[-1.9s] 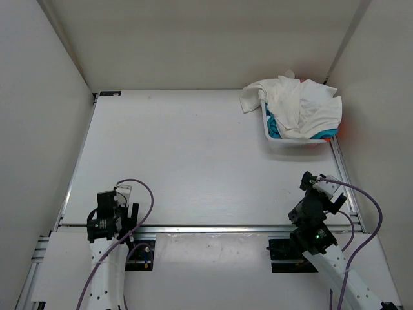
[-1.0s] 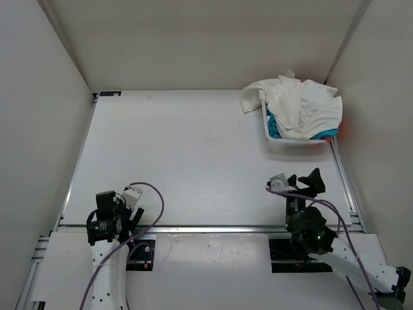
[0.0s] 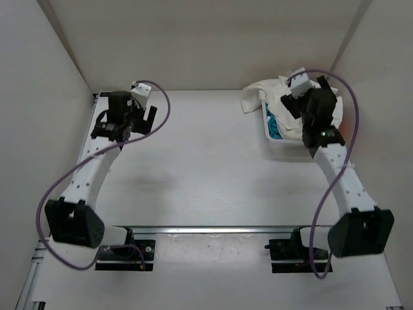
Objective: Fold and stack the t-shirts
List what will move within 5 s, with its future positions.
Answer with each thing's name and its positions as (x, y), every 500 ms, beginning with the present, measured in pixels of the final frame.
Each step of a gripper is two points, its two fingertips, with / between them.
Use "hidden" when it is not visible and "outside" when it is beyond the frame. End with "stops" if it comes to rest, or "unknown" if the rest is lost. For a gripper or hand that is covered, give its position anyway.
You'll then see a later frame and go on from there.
white t-shirt: (296, 107) (296, 107) (296, 107) (296, 107) (281, 109) (238, 114) (194, 119) (182, 154) (189, 173) (188, 174) (182, 167)
robot's left gripper: (127, 116)/(148, 124) (154, 127)/(171, 135) (156, 138)/(172, 148) (152, 138)/(169, 148) (152, 139)/(169, 149) (146, 129)/(164, 137) (124, 118)/(145, 123) (119, 120)/(139, 127) (149, 160)/(160, 176) (152, 187)/(152, 187) (147, 164)/(147, 164)
robot's right gripper: (300, 100)/(323, 89) (303, 107)/(320, 106) (289, 135)/(306, 134) (293, 138)/(299, 137) (300, 134)/(300, 134) (295, 31)/(295, 31) (221, 1)/(221, 1) (236, 81)/(240, 79) (243, 130)/(253, 124) (243, 143)/(255, 138) (243, 142)/(254, 137)

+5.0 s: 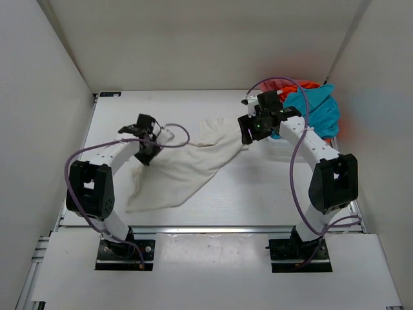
white t-shirt: (182, 168) (181, 139) stops
robot's left gripper: (147, 164)/(147, 164) (124, 137)/(140, 146) (99, 140)/(118, 139) (91, 147)/(106, 142) (95, 142)/(110, 138) (109, 139)/(109, 139) (97, 144)/(110, 135) (96, 144)/(111, 135) (90, 145)/(106, 137) (93, 144)/(105, 138) (102, 145)/(102, 145)
robot's right gripper: (243, 142)/(254, 137) (236, 143)/(249, 137) (232, 143)/(245, 137) (234, 143)/(248, 139) (232, 149)/(245, 145) (232, 149)/(244, 145) (230, 153)/(242, 150) stops

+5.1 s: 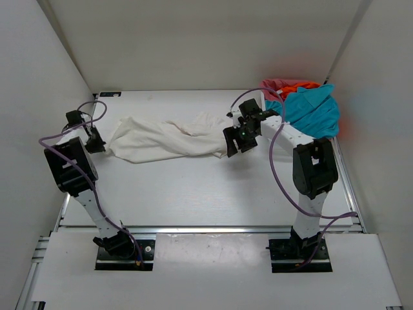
white t-shirt: (178, 139) (178, 139) (177, 139) (178, 139) (191, 143) (198, 137) (197, 133) (196, 133) (196, 133) (196, 133) (195, 130)
robot's left gripper: (104, 149)/(104, 149) (106, 152)/(106, 152) (105, 154)/(105, 154) (97, 140)/(97, 140) (92, 132)/(92, 132) (111, 143)/(111, 143) (114, 150)/(114, 150) (109, 154)/(109, 154) (107, 156)/(107, 156) (106, 156)/(106, 156) (115, 135)/(115, 135)
robot's right gripper: (229, 156)/(241, 152) (224, 154)/(233, 153) (219, 147)/(224, 147) (224, 136)/(224, 136) (237, 118)/(237, 118) (218, 128)/(231, 125) (232, 163)/(245, 158) (239, 148)/(250, 148) (236, 152)/(246, 153) (237, 154)/(238, 154) (239, 103)/(239, 103)

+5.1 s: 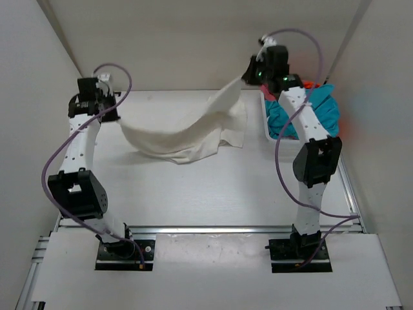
white t-shirt: (195, 129) (181, 106) (177, 136) (165, 95) (165, 100) (171, 139) (168, 149) (165, 159) stops
robot's left gripper: (118, 116)/(118, 116) (68, 57)/(68, 57) (109, 148)/(109, 148) (85, 44)/(85, 44) (84, 89)/(84, 89) (100, 170)/(100, 170) (100, 200)/(100, 200) (98, 199)/(98, 199) (92, 195)/(92, 195) (86, 198)/(92, 198) (83, 202)/(94, 201)
robot's right gripper: (242, 78)/(242, 78) (262, 47)/(262, 47) (241, 143)/(241, 143) (265, 26)/(265, 26) (255, 70)/(255, 70) (243, 176)/(243, 176) (240, 179)/(240, 179) (231, 155)/(231, 155) (221, 143)/(221, 143) (215, 151)/(218, 148) (233, 143)/(235, 141)

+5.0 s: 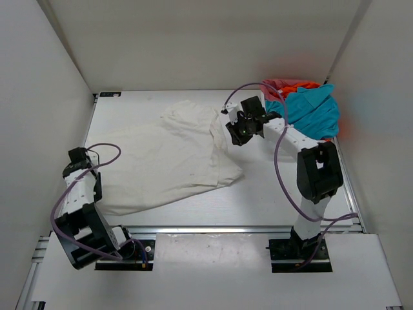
white t-shirt: (162, 158) (162, 158) (162, 157) (165, 152) (164, 149) (164, 149) (164, 149) (164, 149) (164, 149) (167, 152) (173, 159)
robot's left gripper: (83, 202)/(94, 201) (86, 206)/(97, 205) (92, 198)/(101, 198) (96, 178)/(96, 178) (94, 174)/(100, 174) (86, 175)/(95, 175) (89, 181)/(97, 180) (91, 184)/(100, 183) stops
robot's right gripper: (233, 143)/(235, 141) (221, 164)/(225, 159) (228, 162)/(230, 161) (226, 166)/(226, 166) (220, 124)/(224, 121) (206, 148)/(210, 144) (213, 154)/(218, 150) (213, 152)/(217, 148) (212, 154)/(212, 154) (227, 169)/(227, 169) (256, 218)/(257, 213)

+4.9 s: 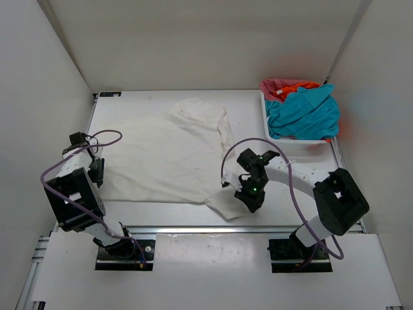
white t-shirt: (173, 159) (174, 159) (175, 160) (175, 160) (175, 160) (179, 160) (183, 160) (185, 160) (182, 155) (178, 151) (176, 151)
robot's left gripper: (90, 186)/(98, 186) (89, 187)/(98, 187) (92, 182)/(101, 181) (93, 183)/(102, 182) (99, 179)/(107, 178) (96, 181)/(104, 180) (96, 177)/(104, 177) (107, 150)/(115, 150) (110, 141)/(117, 141) (99, 128)/(109, 128) (104, 142)/(117, 143)
robot's right gripper: (251, 212)/(251, 210) (249, 169)/(253, 163) (233, 150)/(240, 144) (227, 150)/(232, 145) (230, 152)/(230, 152) (250, 152)/(250, 152) (250, 153)/(260, 148) (241, 146)/(249, 142) (243, 145)/(251, 141) (238, 139)/(248, 134) (240, 167)/(248, 161)

